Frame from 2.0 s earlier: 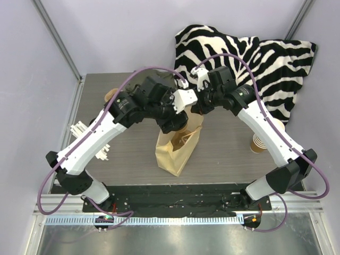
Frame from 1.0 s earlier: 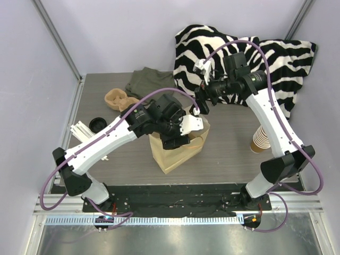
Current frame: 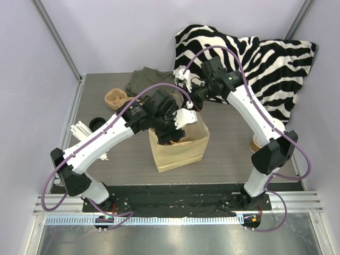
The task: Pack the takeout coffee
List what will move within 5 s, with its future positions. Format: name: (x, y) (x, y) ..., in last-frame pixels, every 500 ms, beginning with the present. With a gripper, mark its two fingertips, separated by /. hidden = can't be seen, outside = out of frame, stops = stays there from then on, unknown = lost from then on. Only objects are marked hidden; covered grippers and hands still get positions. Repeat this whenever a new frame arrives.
brown paper bag: (179, 141) (177, 130) (174, 136) (172, 136) (170, 136) (172, 137) (173, 140) (173, 145) (173, 147) (177, 147) (180, 146)
brown pulp cup carrier: hidden (178, 132) (175, 138) (175, 138) (174, 140) (173, 140) (173, 144) (173, 147) (172, 151) (172, 150) (175, 148)
robot's left gripper: (169, 125)/(173, 141) (162, 118)/(170, 132) (155, 125)/(164, 138) (159, 124)/(168, 137) (161, 124)/(169, 137) (161, 126)/(169, 139) (160, 128)/(168, 141) (159, 133)/(166, 147) (160, 136)/(167, 149) (162, 138)/(169, 151) (164, 136)/(171, 148)
robot's right gripper: (181, 111)/(181, 111) (186, 107)/(186, 107) (186, 117)/(187, 117) (186, 123)/(186, 123) (185, 123)/(185, 123) (186, 122)/(186, 122) (187, 129)/(187, 128) (186, 134)/(186, 133) (186, 133)/(186, 133) (189, 133)/(189, 133) (191, 132)/(192, 132)

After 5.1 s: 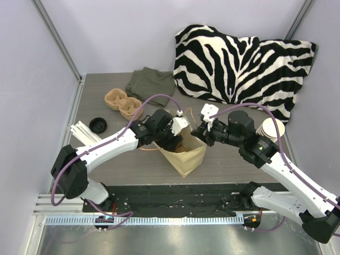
brown paper bag: (180, 146) (180, 146) (179, 144) (177, 144) (176, 146) (175, 147) (168, 149) (167, 150) (165, 150) (171, 145) (174, 144)
robot's left gripper: (164, 136)/(171, 148) (164, 134)/(172, 146) (162, 132)/(172, 148) (161, 131)/(171, 147) (162, 129)/(172, 146) (163, 127)/(173, 145) (164, 125)/(173, 144) (165, 124)/(175, 142) (164, 123)/(177, 140) (166, 115)/(181, 131) (163, 94)/(182, 107)
robot's right gripper: (192, 132)/(192, 132) (192, 132)/(192, 132) (191, 133)/(191, 133) (190, 133)/(190, 133) (189, 131)/(189, 130) (189, 129)/(189, 129) (190, 128)/(190, 127) (190, 127)/(190, 127) (191, 126)/(191, 126) (191, 124)/(192, 123) (192, 122)/(192, 122)

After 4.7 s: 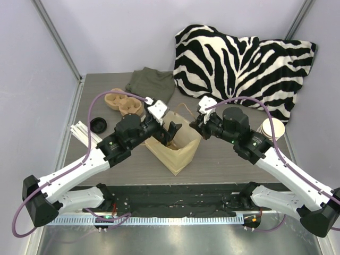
brown paper bag: (173, 143) (175, 145) (178, 146) (181, 147) (181, 142) (182, 136) stops
coffee cup with black lid: hidden hidden hidden (167, 148) (169, 142) (171, 137) stops
white wrapped straw: (89, 142) (89, 142) (89, 142) (89, 142) (89, 142) (89, 142) (89, 142) (89, 142) (85, 142) (82, 141) (81, 139)
brown pulp cup carrier: (171, 147) (174, 146) (178, 146) (181, 145) (182, 144) stops
robot's left gripper: (166, 109)/(182, 124) (151, 80)/(172, 88) (129, 83)/(150, 87) (98, 102)/(118, 101) (80, 125)/(95, 120) (78, 137)/(87, 132) (77, 129)/(81, 127) (75, 127)/(78, 125) (74, 129)/(77, 128) (76, 129)/(77, 129) (74, 126)/(74, 126)
robot's right gripper: (191, 123)/(192, 123) (192, 122)/(192, 121) (192, 123)/(192, 123) (191, 125)/(191, 124) (189, 123)/(190, 121) (187, 121)/(194, 110) (186, 120)/(196, 104) (187, 120)/(199, 102) stops

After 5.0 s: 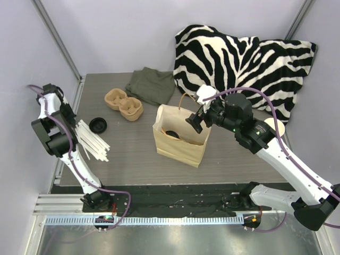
white wrapped straw: (80, 140) (93, 101) (133, 74) (173, 88) (178, 116) (177, 127) (176, 130) (176, 129) (176, 129) (176, 128) (178, 124)
robot's left gripper: (75, 127)/(75, 127) (73, 91)/(73, 91) (128, 37)/(128, 37) (181, 69)/(181, 69) (190, 109)/(190, 109) (188, 120)/(188, 120) (186, 118)/(186, 126) (188, 101)/(190, 114) (185, 115)/(186, 124) (186, 122)/(186, 122) (189, 110)/(189, 110)
robot's right gripper: (187, 119)/(199, 101) (188, 118)/(202, 100) (193, 114)/(209, 98) (197, 107)/(215, 93) (207, 105)/(228, 95) (212, 101)/(235, 94) stops

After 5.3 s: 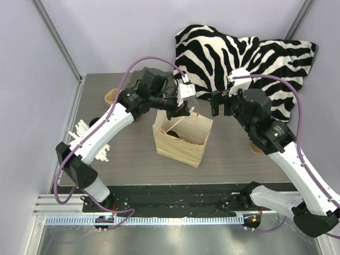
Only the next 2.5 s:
white wrapped straw: (178, 122) (178, 122) (185, 133) stops
robot's left gripper: (190, 114)/(190, 114) (192, 110)/(192, 111) (190, 110)/(190, 121) (188, 103)/(189, 116) (147, 71)/(157, 83) (106, 87)/(122, 86)
robot's right gripper: (212, 99)/(234, 92) (213, 99)/(235, 92) (213, 99)/(235, 92) (211, 99)/(234, 92) (207, 89)/(229, 82) (225, 82)/(247, 80)

